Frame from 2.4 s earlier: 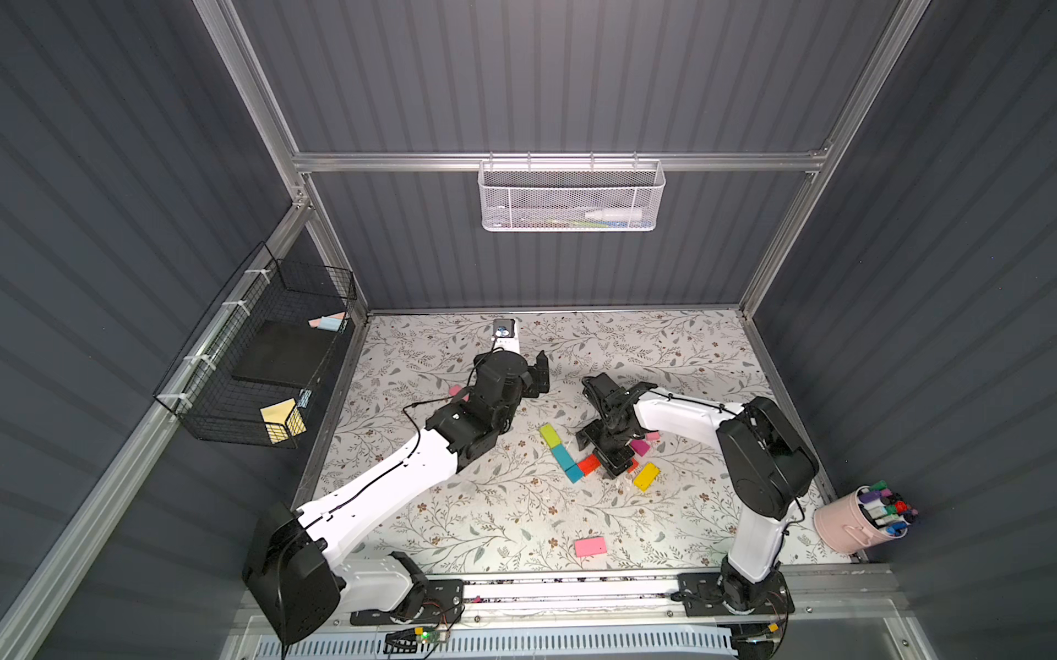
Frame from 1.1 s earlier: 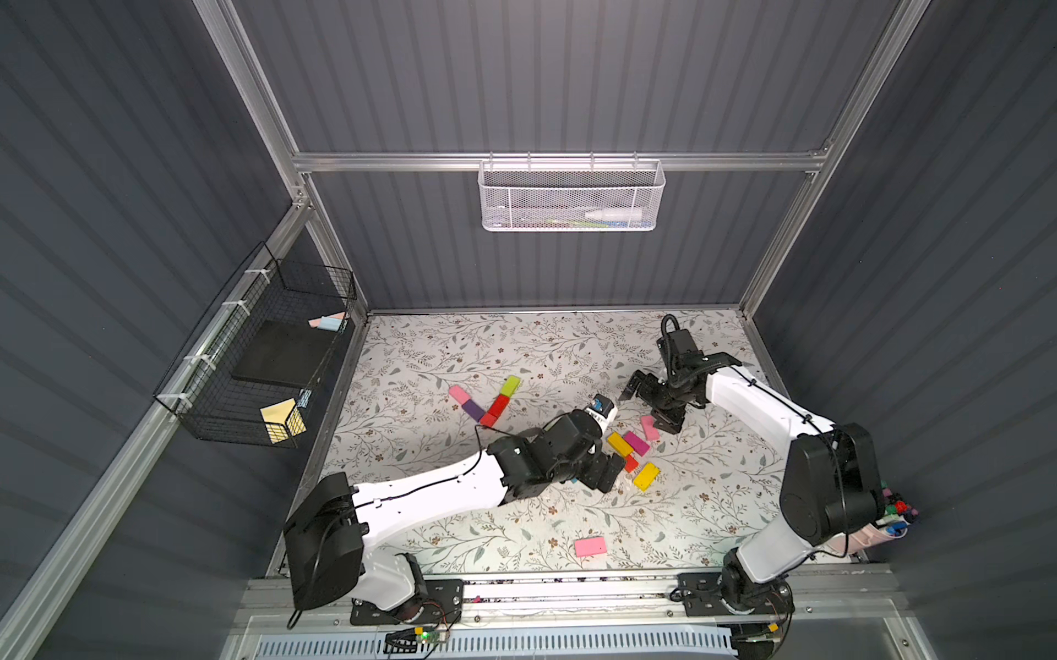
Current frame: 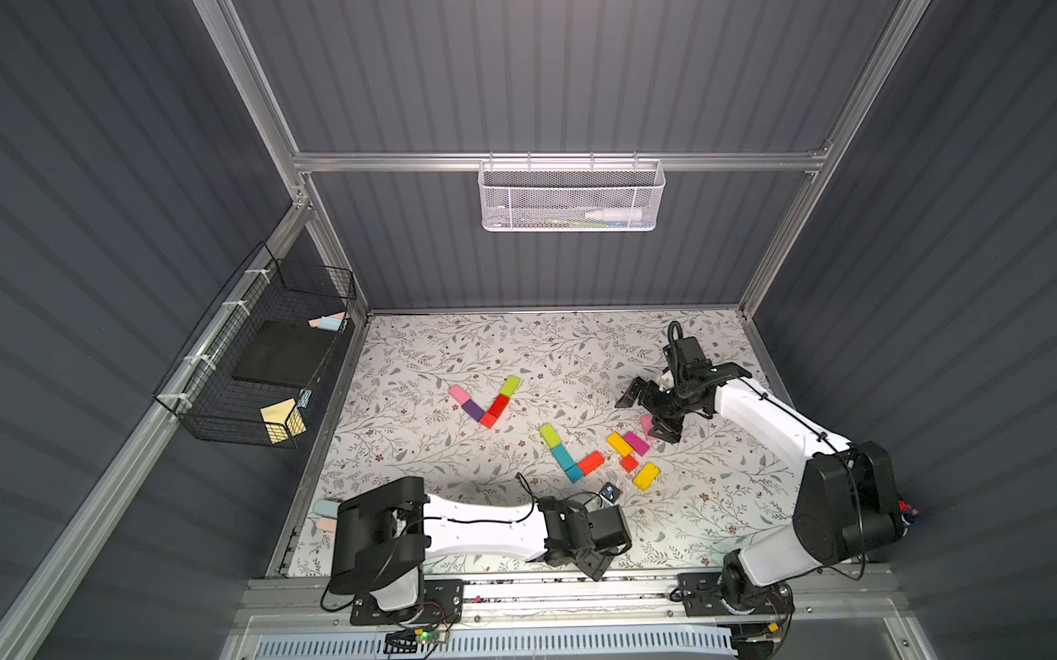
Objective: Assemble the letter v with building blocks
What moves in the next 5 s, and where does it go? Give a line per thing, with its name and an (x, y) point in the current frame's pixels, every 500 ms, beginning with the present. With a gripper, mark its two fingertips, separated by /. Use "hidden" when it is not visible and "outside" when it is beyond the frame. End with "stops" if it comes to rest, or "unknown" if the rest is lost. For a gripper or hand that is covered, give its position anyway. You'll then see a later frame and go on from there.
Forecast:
yellow block: (619, 444) (619, 444) (619, 444) (619, 444) (619, 444) (619, 444) (619, 444) (621, 447) (640, 458) (660, 467) (679, 469)
robot's left gripper: (573, 530)/(604, 557) (580, 535)/(604, 559) (594, 546)/(606, 559) (608, 537)/(618, 548) (588, 449)/(600, 456) (575, 407)/(586, 414) (572, 396)/(583, 401) (544, 355)/(556, 358) (546, 358)/(558, 361) (563, 368)/(574, 372) (607, 401)/(617, 407)
robot's right gripper: (616, 406)/(647, 432) (616, 408)/(647, 434) (616, 409)/(647, 435) (616, 410)/(647, 435) (619, 411)/(650, 436) (620, 419)/(651, 445) (619, 426)/(647, 450) (608, 443)/(608, 443) (607, 445)/(607, 446) (636, 464)/(637, 464) (659, 453)/(660, 453)

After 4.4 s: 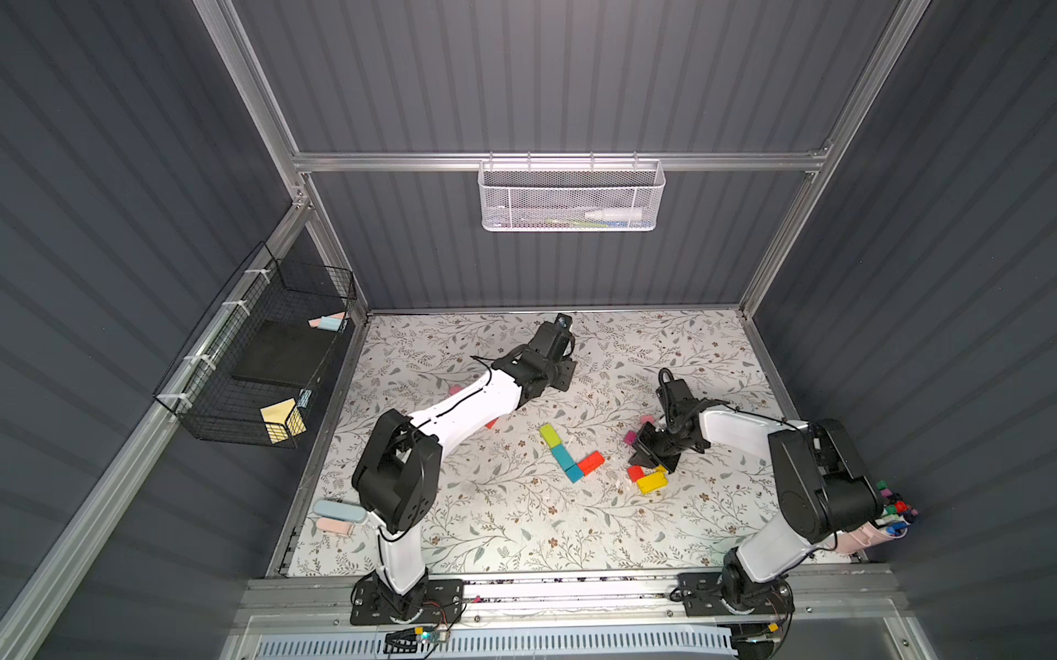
yellow block: (657, 467) (676, 468) stops
robot's left gripper: (556, 362)/(567, 367) (603, 399)/(614, 405) (619, 423)/(630, 430) (615, 433)/(625, 440) (612, 434)/(621, 441) (610, 433)/(620, 441) (609, 435)/(619, 442) (611, 437)/(620, 445) stops
robot's right gripper: (631, 463)/(632, 463) (659, 457)/(660, 458) (661, 443)/(665, 447) stops

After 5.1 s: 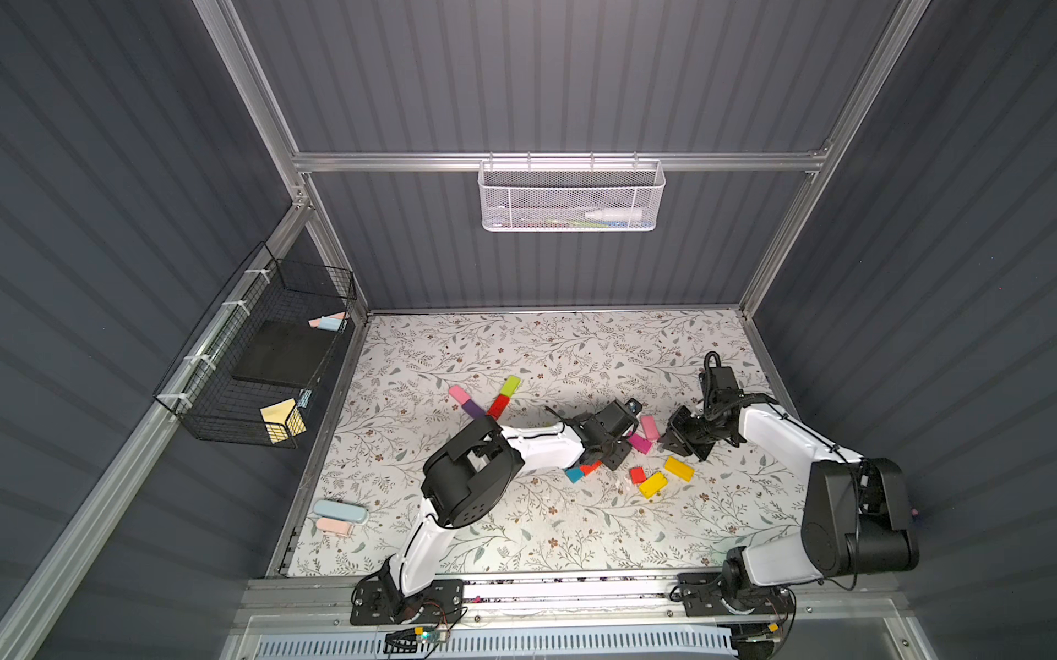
pink block: (649, 427) (649, 427) (649, 427) (649, 427) (649, 427) (649, 427) (649, 427) (649, 427) (651, 428) (654, 429) (653, 401)
robot's left gripper: (608, 437)/(622, 449) (602, 433)/(616, 444) (607, 436)/(618, 447) (612, 442)/(623, 452) (604, 427)/(628, 446) (605, 339)/(647, 360) (571, 329)/(612, 344) (559, 329)/(598, 341) (568, 342)/(604, 356) (571, 359)/(604, 374) (555, 358)/(589, 367)
robot's right gripper: (659, 441)/(663, 446) (658, 441)/(662, 446) (657, 441)/(662, 447) (657, 441)/(661, 447) (656, 441)/(661, 446) (661, 433)/(671, 442) (652, 412)/(669, 422) (648, 420)/(666, 425) (638, 422)/(655, 425) (647, 430)/(658, 431) (653, 421)/(665, 421)

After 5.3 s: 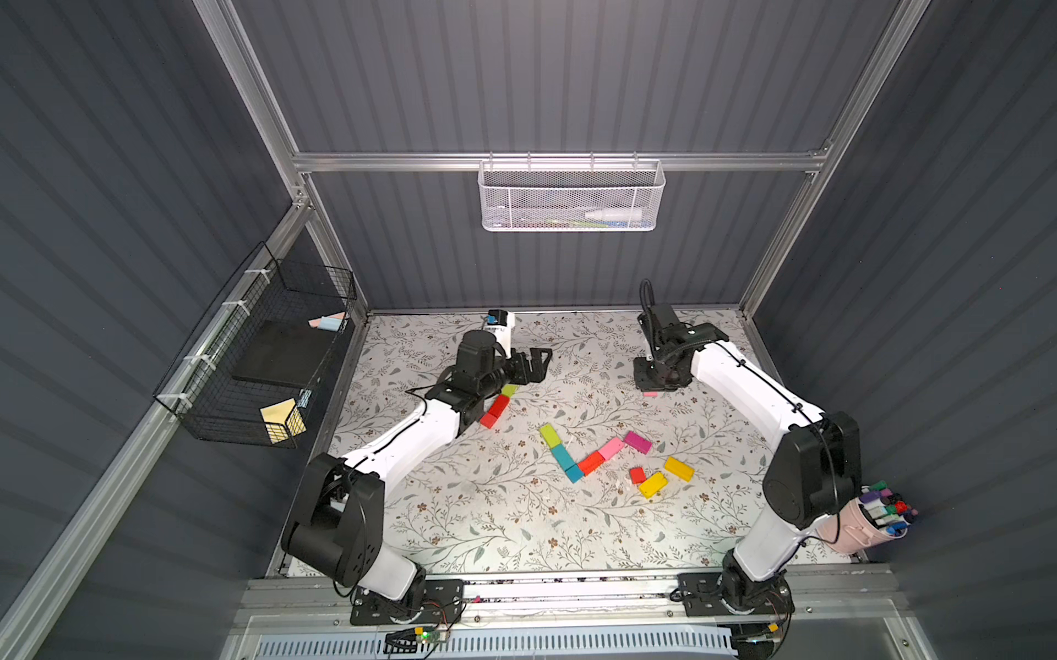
pink block: (652, 384) hidden hidden (515, 479) (505, 480) (497, 482) stops
robot's left gripper: (516, 351)/(551, 352) (445, 326)/(477, 315) (421, 326)/(449, 312) (425, 328)/(452, 315) (426, 330)/(453, 317) (427, 333)/(454, 320) (429, 333)/(457, 323) (461, 327)/(492, 329) (499, 322)/(530, 336) (576, 390)/(600, 417) (567, 384)/(596, 408)
robot's right gripper: (641, 385)/(653, 385) (567, 421)/(578, 417) (520, 473)/(530, 466) (500, 478)/(509, 471) (495, 480)/(505, 472) (488, 486)/(497, 478) (486, 486)/(500, 474) (500, 460)/(521, 445) (603, 432)/(628, 428) (633, 447)/(660, 444) (639, 453)/(666, 451)

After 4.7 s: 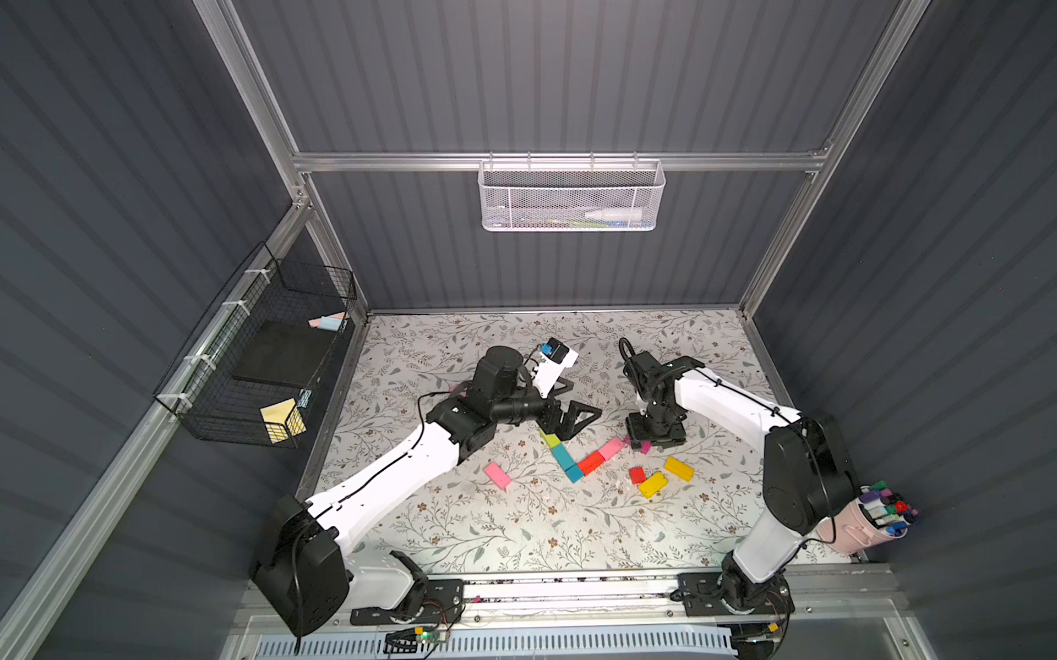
robot's left gripper: (574, 387)/(600, 414) (566, 384)/(596, 408) (563, 382)/(594, 405) (562, 381)/(593, 404) (559, 380)/(592, 401) (491, 353)/(526, 358) (424, 322)/(459, 317) (415, 307)/(450, 303) (415, 308)/(449, 303) (416, 311)/(451, 307) (419, 317)/(453, 312)
robot's right gripper: (634, 449)/(662, 447) (639, 455)/(666, 452) (637, 445)/(662, 443) (636, 434)/(657, 432) (650, 429)/(659, 428) (603, 426)/(613, 421) (552, 444)/(561, 438) (495, 457)/(504, 450) (484, 459)/(492, 451) (472, 457)/(479, 449) (469, 459)/(476, 451)

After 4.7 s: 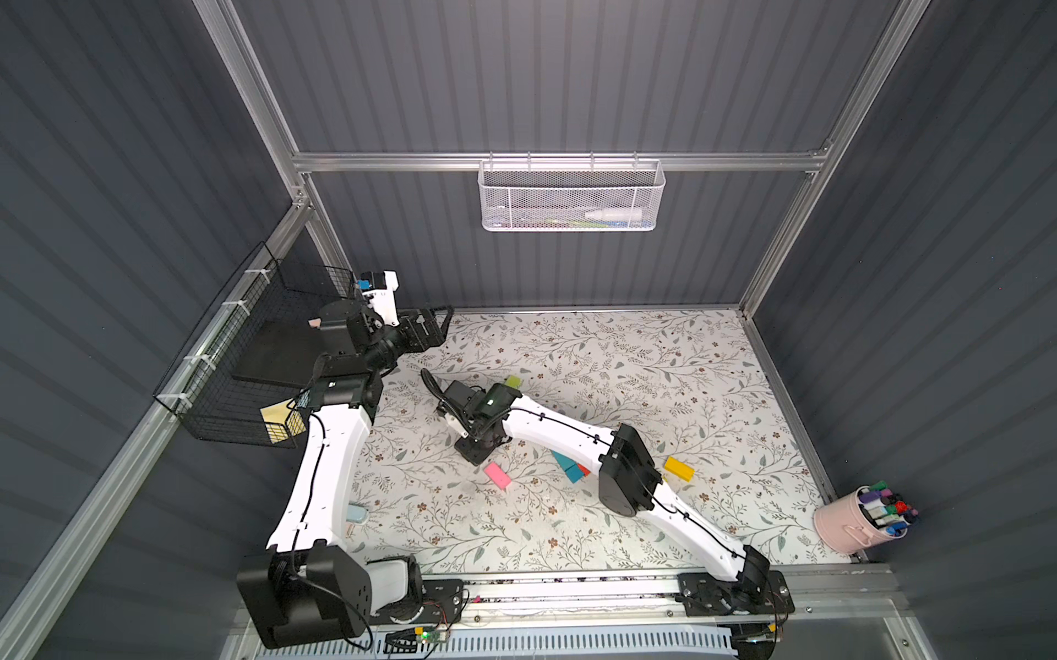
robot's left gripper: (418, 313)/(452, 308) (420, 318)/(453, 313) (421, 318)/(454, 314) (420, 318)/(454, 314) (420, 318)/(454, 315) (421, 320)/(455, 317) (422, 322)/(456, 319) (422, 324)/(456, 321) (422, 324)/(456, 321) (430, 305)/(465, 314) (539, 356)/(572, 364)
robot's right gripper: (469, 459)/(476, 451) (470, 459)/(477, 451) (472, 461)/(479, 453) (474, 460)/(481, 452) (475, 462)/(482, 454) (474, 464)/(482, 456) (472, 469)/(484, 457) (472, 468)/(485, 455) (468, 456)/(483, 441) (594, 428)/(616, 423) (657, 381)/(681, 387)

